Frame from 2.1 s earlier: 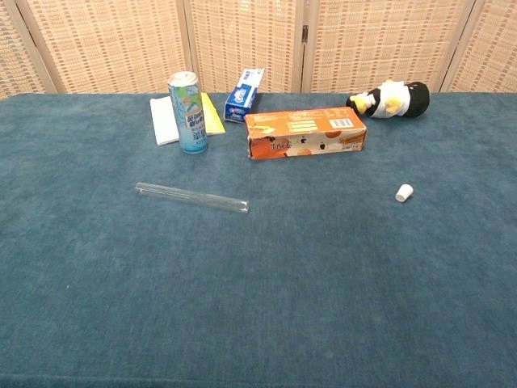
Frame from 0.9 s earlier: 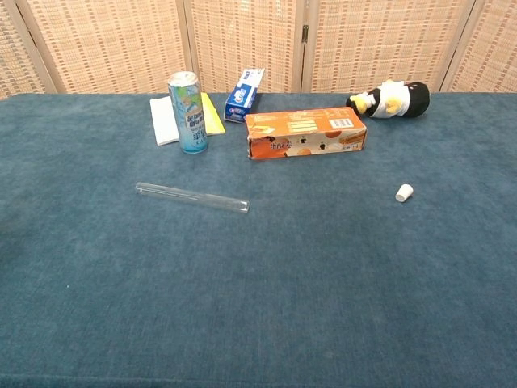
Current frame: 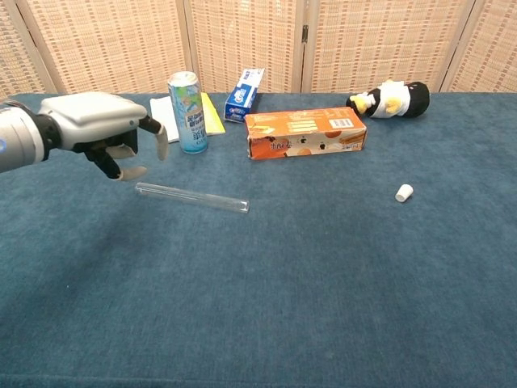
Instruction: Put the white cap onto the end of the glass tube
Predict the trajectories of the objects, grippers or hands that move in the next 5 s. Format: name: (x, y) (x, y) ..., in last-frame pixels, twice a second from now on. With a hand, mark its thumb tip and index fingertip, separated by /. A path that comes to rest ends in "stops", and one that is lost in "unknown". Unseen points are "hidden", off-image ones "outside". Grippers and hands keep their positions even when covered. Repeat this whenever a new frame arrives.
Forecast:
clear glass tube: (192, 197) (192, 197) (193, 198) (195, 199) (195, 200) (194, 193) (178, 171) (149, 155) (137, 158) (137, 168) (136, 171)
left robot hand: (145, 170)/(162, 158) (179, 188)/(194, 175) (194, 198)/(203, 184) (199, 205)/(209, 194) (200, 205)/(206, 196) (198, 198)/(204, 188) (182, 175)/(188, 164) (153, 159)/(160, 146) (140, 162)/(149, 149) (139, 172)/(147, 160) (138, 175)/(146, 163)
right robot hand: outside outside outside outside outside outside outside (499, 149)/(448, 147) (481, 158)/(435, 160) (450, 174)/(412, 181) (441, 181)/(405, 186)

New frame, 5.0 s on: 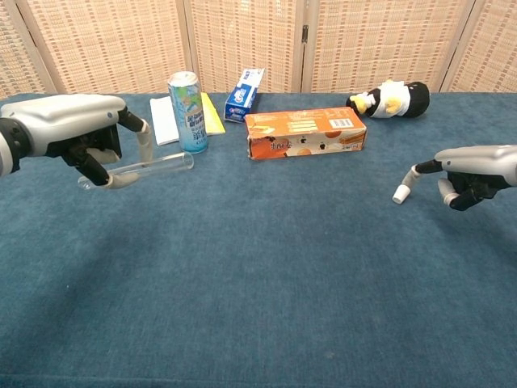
clear glass tube: (136, 171) (135, 174) (133, 172) (131, 173) (130, 179) (129, 181) (130, 186) (127, 188) (125, 189) (127, 182) (152, 162)
small white cap: (402, 194) (397, 200) (397, 198) (397, 198) (397, 198) (397, 198) (397, 198) (397, 198) (397, 198) (392, 184) (367, 123)
left robot hand: (138, 175)/(146, 163) (137, 179)/(145, 167) (135, 177)/(143, 165) (133, 178)/(141, 166) (132, 183)/(140, 171) (131, 186)/(140, 174) (132, 190)/(140, 178) (130, 193)/(138, 180) (126, 193)/(135, 181) (129, 186)/(138, 174) (154, 165)/(161, 154)
right robot hand: (441, 181)/(405, 186) (443, 185)/(402, 192) (462, 146)/(416, 146) (464, 112)/(412, 86) (450, 188)/(402, 102) (430, 192)/(404, 156) (415, 201)/(400, 181) (403, 201)/(392, 187) (401, 200)/(393, 189) (397, 185)/(388, 175) (374, 125)/(364, 113)

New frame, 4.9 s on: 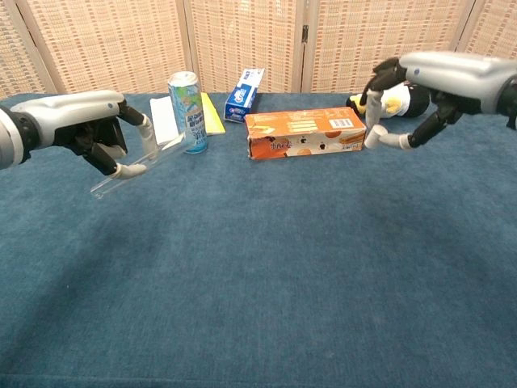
clear glass tube: (143, 165) (187, 150) (207, 139) (214, 138) (219, 140) (220, 145) (220, 146) (217, 146) (212, 145) (186, 157) (192, 190)
small white cap: (375, 137) (335, 69) (298, 76) (286, 80) (276, 82) (271, 86) (269, 91) (268, 94) (274, 110) (251, 151) (253, 199)
left robot hand: (145, 168)/(153, 158) (188, 151)/(193, 141) (208, 141)/(211, 131) (214, 140)/(218, 131) (220, 142)/(224, 133) (222, 147)/(226, 137) (221, 148)/(225, 138) (222, 146)/(225, 136) (217, 146)/(221, 136) (192, 161)/(198, 150) (200, 196)/(205, 186)
right robot hand: (381, 138)/(372, 127) (343, 71)/(334, 55) (306, 78)/(296, 65) (293, 82)/(283, 67) (284, 84)/(274, 70) (280, 88)/(271, 74) (275, 94)/(266, 79) (270, 100)/(262, 85) (274, 120)/(269, 99) (316, 120)/(276, 34) (385, 105)/(350, 15)

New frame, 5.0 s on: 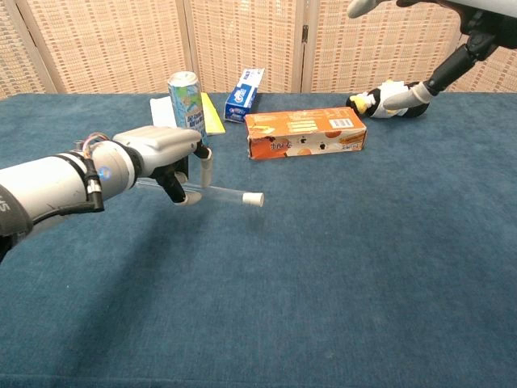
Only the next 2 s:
clear glass tube: (192, 190) (198, 202) (201, 200) stops
small white cap: (253, 199) (255, 214) (258, 212) stops
left robot hand: (200, 196)/(205, 186) (203, 207)/(209, 198) (176, 183)/(191, 162) outside outside
right robot hand: (385, 105)/(350, 15) (399, 102)/(367, 13) (445, 101)/(415, 15) outside outside

